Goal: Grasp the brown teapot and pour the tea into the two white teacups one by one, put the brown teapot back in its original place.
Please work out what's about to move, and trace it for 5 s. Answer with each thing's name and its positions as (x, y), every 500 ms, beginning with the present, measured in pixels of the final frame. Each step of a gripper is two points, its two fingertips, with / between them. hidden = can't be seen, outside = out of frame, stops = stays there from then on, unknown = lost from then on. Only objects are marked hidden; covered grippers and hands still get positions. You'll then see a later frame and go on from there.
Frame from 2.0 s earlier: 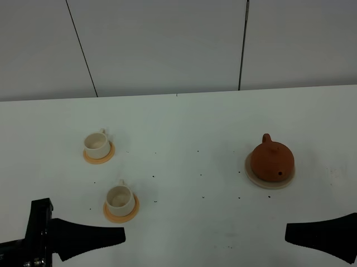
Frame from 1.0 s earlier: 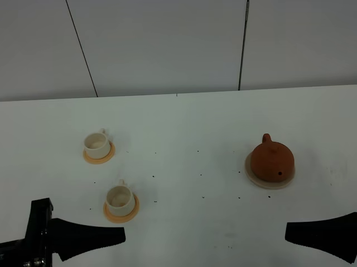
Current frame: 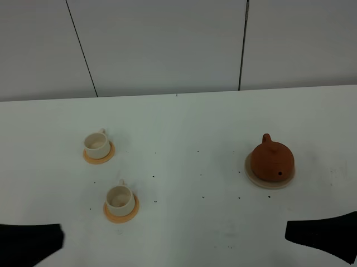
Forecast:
right gripper: (287, 228)/(286, 232) (292, 213)/(284, 248) (293, 210)/(284, 250) (298, 201)/(286, 234) (290, 178)/(276, 190) (280, 126)/(272, 139) (275, 100)/(277, 116) (274, 95)/(289, 115) (276, 101)/(297, 116) (268, 103)/(291, 116) (261, 111)/(287, 123)

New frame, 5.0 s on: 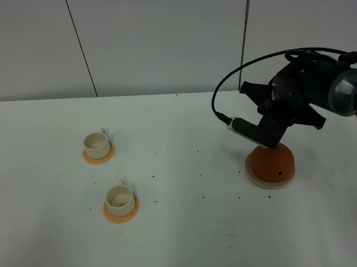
right gripper: (261, 111)/(287, 123) (240, 110)/(260, 128) (238, 118)/(258, 137) (244, 119)/(264, 138) (250, 120)/(270, 139) (253, 121)/(273, 139) (257, 119)/(276, 137) (263, 117)/(282, 136) (266, 113)/(285, 132) (273, 113)/(296, 131) (279, 114)/(304, 130)

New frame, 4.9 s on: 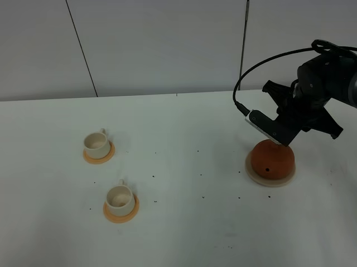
right gripper: (280, 113)/(305, 130) (277, 114)/(302, 130) (274, 118)/(299, 134) (272, 123)/(297, 139) (271, 125)/(296, 141) (271, 126)/(295, 142) (271, 126)/(295, 143) (271, 126)/(295, 143) (271, 126)/(295, 143) (271, 127)/(294, 144) (272, 129)/(293, 144)

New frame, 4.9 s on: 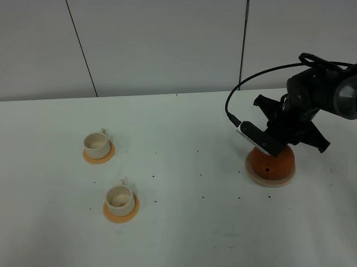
brown teapot: (273, 159) (272, 160) (272, 161) (270, 163) (264, 163) (254, 160) (250, 158) (247, 156) (244, 157) (239, 152) (235, 143)
round beige saucer: (271, 167) (270, 168) (269, 169) (268, 170) (268, 172) stops
right gripper: (271, 127)/(294, 144) (276, 132)/(292, 144) (281, 138)/(290, 144) (284, 143)/(289, 147) (279, 144)/(284, 147) (269, 142)/(273, 145) (268, 142)/(272, 146) (267, 143)/(271, 147) (266, 146)/(270, 151) (263, 146)/(266, 152) (259, 140)/(263, 145)

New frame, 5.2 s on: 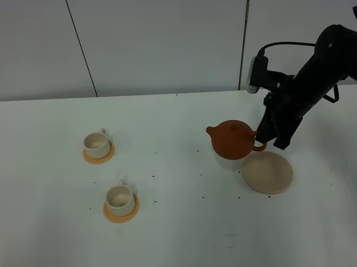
brown teapot: (234, 140) (239, 142) (242, 141) (246, 144) (255, 155) (258, 157) (261, 160) (264, 161) (266, 162) (269, 164) (269, 164)
right gripper: (257, 137)/(261, 142) (262, 138)/(266, 143) (265, 137)/(269, 142) (269, 140)/(272, 146) (277, 152)/(281, 157) (281, 155)/(285, 161) (284, 158)/(288, 164) (287, 159)/(291, 165) (289, 161)/(293, 166) (289, 164)/(294, 169) (295, 166)/(300, 171)

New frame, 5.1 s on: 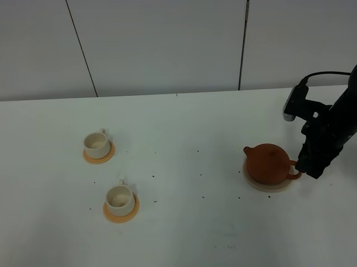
right gripper: (296, 166)/(301, 171) (293, 165)/(301, 173) (290, 165)/(301, 174) (290, 167)/(301, 175) (288, 168)/(300, 176) (287, 169)/(299, 178) (287, 170)/(299, 178) (289, 172)/(298, 178) (289, 173)/(297, 179) (288, 174)/(295, 180) (286, 176)/(293, 180)

